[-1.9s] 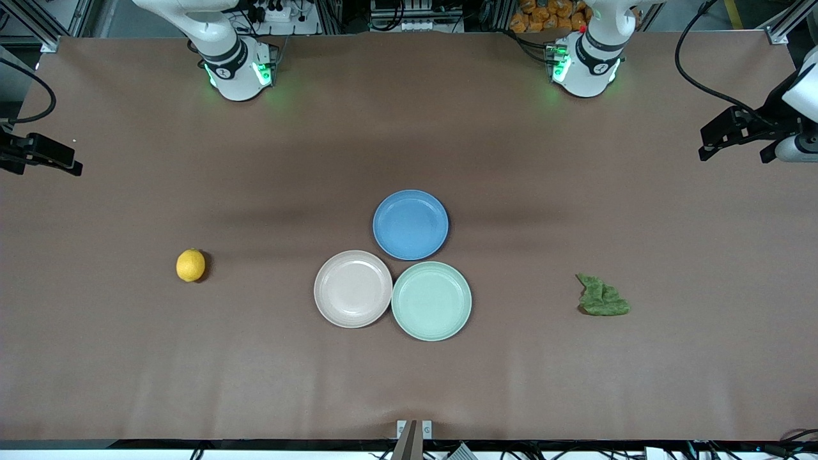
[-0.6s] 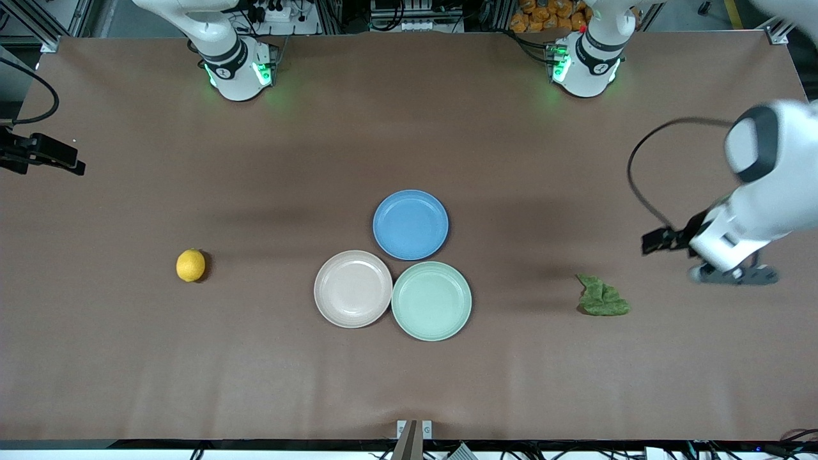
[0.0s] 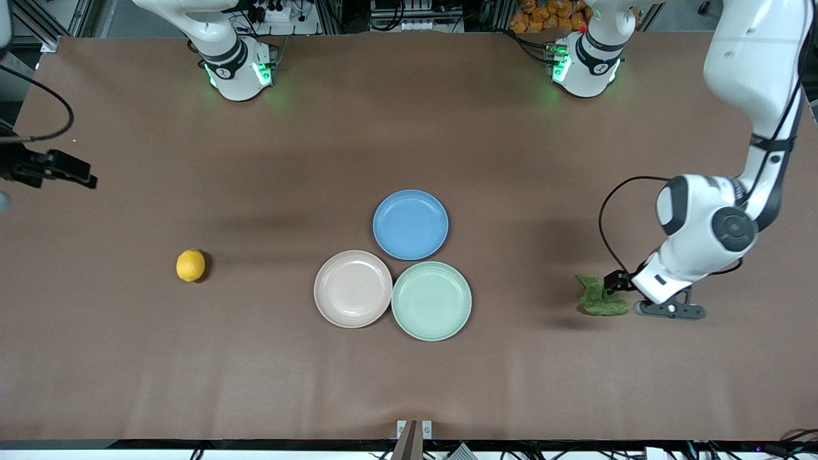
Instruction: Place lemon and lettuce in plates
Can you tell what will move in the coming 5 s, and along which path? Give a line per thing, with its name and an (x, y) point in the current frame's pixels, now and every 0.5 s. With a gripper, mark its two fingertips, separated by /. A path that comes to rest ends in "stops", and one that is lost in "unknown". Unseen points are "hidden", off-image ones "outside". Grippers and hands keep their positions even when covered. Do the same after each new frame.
green lettuce leaf: (602, 298) (602, 298) (601, 298) (601, 299) (604, 303) (603, 308) (586, 310) (549, 308) (492, 299) (457, 296) (446, 296)
robot's left gripper: (610, 292)/(647, 296) (597, 301)/(632, 305) (593, 301)/(627, 305) (594, 304)/(619, 307) (609, 309)/(610, 309) (608, 314)/(609, 314) (590, 317)/(591, 317) (551, 315)/(552, 315) (488, 301)/(489, 301) (452, 300)/(453, 301) (442, 301)/(447, 301)
robot's right gripper: (44, 183)/(94, 184) (96, 216)/(140, 215) (130, 234)/(168, 234) (158, 249)/(193, 250) (174, 259)/(207, 259) (179, 263)/(211, 264) (180, 265)/(213, 266) (181, 267)/(213, 268) (183, 270)/(212, 270) (186, 274)/(208, 273) (187, 277)/(210, 275)

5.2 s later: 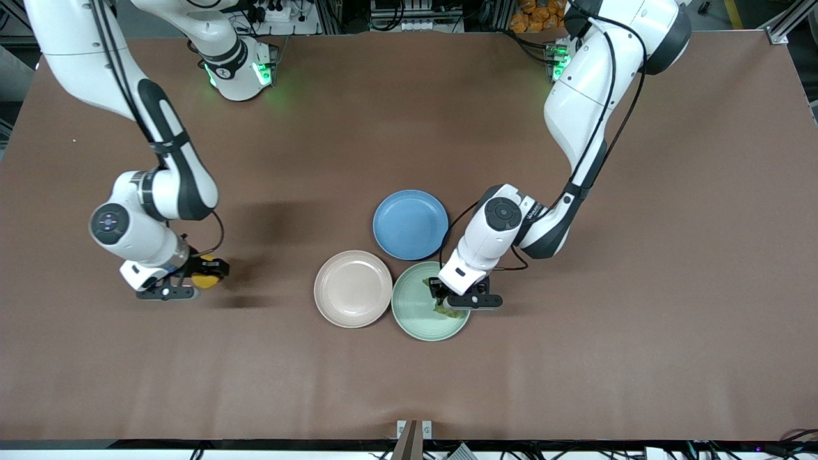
yellow lemon: (206, 272) (252, 272) (301, 268) (331, 269) (343, 274) (348, 279) stops
robot's left gripper: (437, 302)/(451, 302) (427, 306)/(462, 306) (463, 306)/(501, 302) (530, 289)/(573, 284) (591, 257)/(639, 251) (661, 220)/(715, 214) (670, 200)/(727, 194) (657, 194)/(711, 190) (654, 184)/(709, 183) (676, 176)/(733, 176) (696, 170)/(754, 168)
robot's right gripper: (198, 277)/(222, 276) (246, 277)/(269, 278) (289, 276)/(311, 278) (329, 273)/(350, 274) (338, 280)/(359, 281) (339, 283)/(364, 284) (335, 285)/(366, 286) (319, 278)/(352, 280) (258, 278)/(293, 275) (190, 271)/(228, 268) (120, 266)/(158, 263)

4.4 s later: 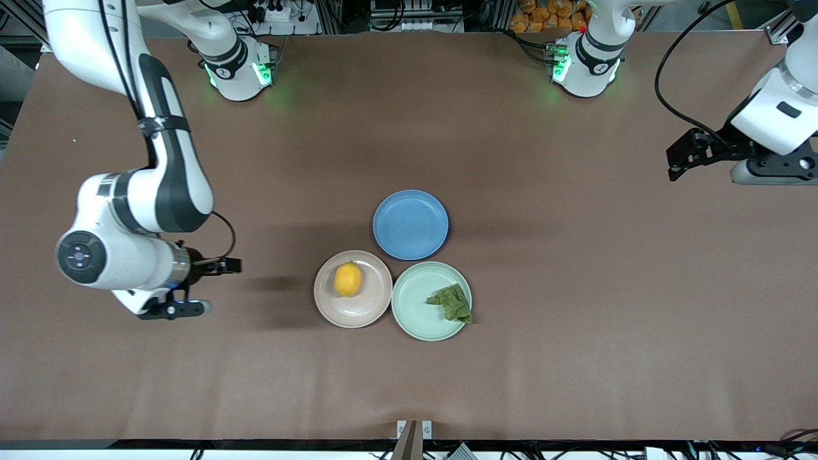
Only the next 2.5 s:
robot's left gripper: (673, 177)/(730, 178) (694, 170)/(752, 169) (695, 169)/(753, 168) (694, 167)/(752, 166) (696, 167)/(755, 165) (698, 160)/(756, 159)
robot's right gripper: (198, 272)/(236, 268) (126, 267)/(165, 263) (92, 257)/(133, 254) (73, 219)/(117, 217) (52, 181)/(100, 178) (50, 170)/(100, 165)

